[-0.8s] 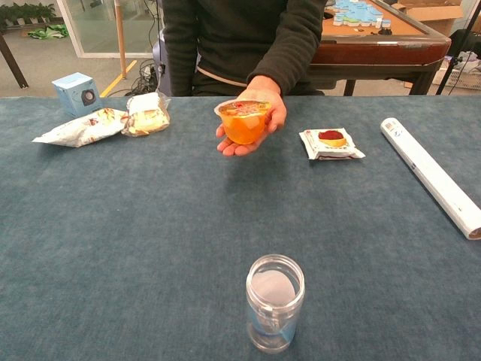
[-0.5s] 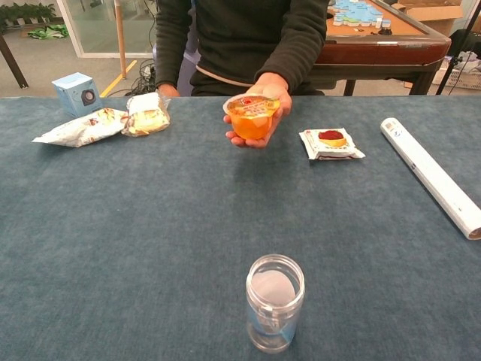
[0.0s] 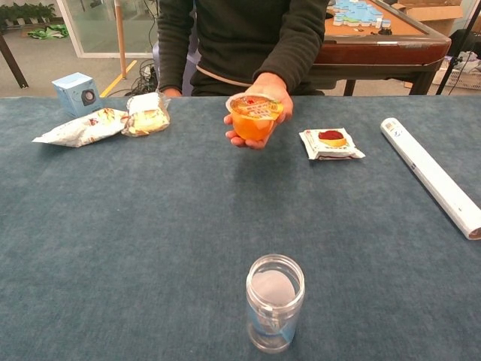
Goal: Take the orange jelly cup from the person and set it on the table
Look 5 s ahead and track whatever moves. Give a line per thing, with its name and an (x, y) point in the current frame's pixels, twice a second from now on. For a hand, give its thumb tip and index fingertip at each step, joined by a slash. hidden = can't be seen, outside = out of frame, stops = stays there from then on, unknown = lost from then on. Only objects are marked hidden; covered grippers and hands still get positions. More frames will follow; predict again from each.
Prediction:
orange jelly cup: (253, 116) (255, 119) (256, 121) (258, 123) (259, 123) (260, 120) (275, 105) (317, 111) (367, 150) (361, 180) (359, 183)
human hand on the left: (282, 120)/(249, 144) (287, 130)/(251, 147) (292, 138)/(252, 149) (297, 145)/(256, 151) (299, 147)/(256, 151) (301, 145)/(259, 148) (299, 143)/(255, 145) stops
right robot hand: outside outside (408, 129)/(352, 53) (322, 128)/(275, 65) (269, 137)/(230, 85) (253, 137)/(222, 96) (266, 117)/(239, 88) (307, 121)/(282, 99) (357, 163)/(326, 135) (367, 195)/(323, 146) (457, 150)/(413, 76)

